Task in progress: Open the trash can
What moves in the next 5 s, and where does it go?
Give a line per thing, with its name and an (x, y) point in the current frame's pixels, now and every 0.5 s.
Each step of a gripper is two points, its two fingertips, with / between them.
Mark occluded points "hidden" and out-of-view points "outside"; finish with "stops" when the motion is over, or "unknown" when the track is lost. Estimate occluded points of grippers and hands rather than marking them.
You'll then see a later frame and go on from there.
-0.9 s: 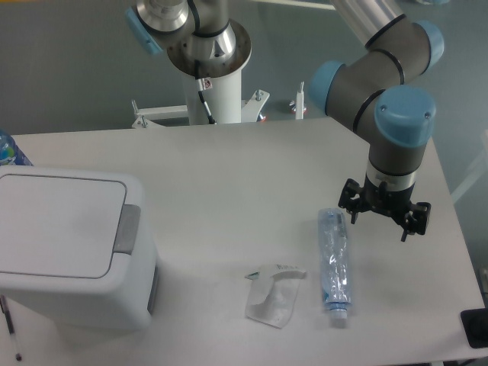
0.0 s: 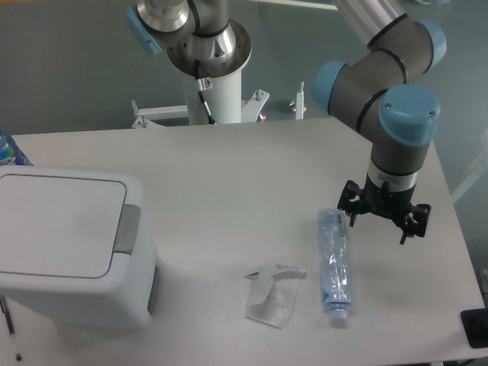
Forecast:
white trash can lid: (58, 226) (58, 226) (58, 226) (58, 226) (58, 226) (58, 226) (58, 226) (39, 212) (15, 195) (3, 200) (2, 210)
gripper: (402, 239)/(355, 223) (394, 244)/(345, 234) (377, 253)/(325, 245) (323, 271)/(268, 260) (259, 265)/(200, 249) (212, 243)/(155, 224) (197, 247)/(140, 225) (181, 257)/(125, 235) (187, 256)/(131, 235) (189, 255)/(134, 235) (191, 254)/(134, 234)

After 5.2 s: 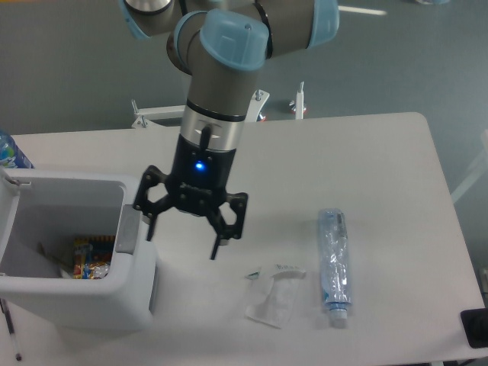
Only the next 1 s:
gripper: (206, 256)/(148, 238) (299, 274)/(243, 268) (362, 266)/(308, 257)

